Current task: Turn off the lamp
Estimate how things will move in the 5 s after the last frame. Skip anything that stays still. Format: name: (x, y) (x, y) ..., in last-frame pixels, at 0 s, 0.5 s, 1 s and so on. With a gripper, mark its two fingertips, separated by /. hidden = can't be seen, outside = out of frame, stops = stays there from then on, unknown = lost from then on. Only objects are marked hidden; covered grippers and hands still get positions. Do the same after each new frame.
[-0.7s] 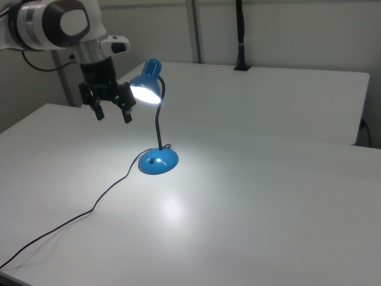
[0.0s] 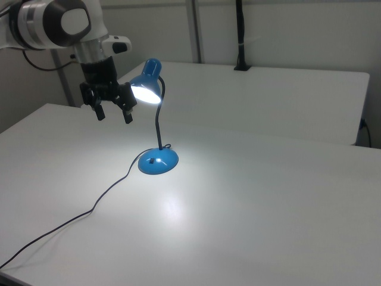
gripper: (129, 122)/(104, 119) (126, 124)/(108, 122) (119, 124)/(118, 124) (131, 129)/(131, 129) (137, 144)/(136, 144) (140, 151)/(140, 151) (144, 155)/(144, 155) (149, 160)/(149, 160) (152, 160)/(152, 160) (152, 162)/(152, 162) (151, 174)/(151, 174)

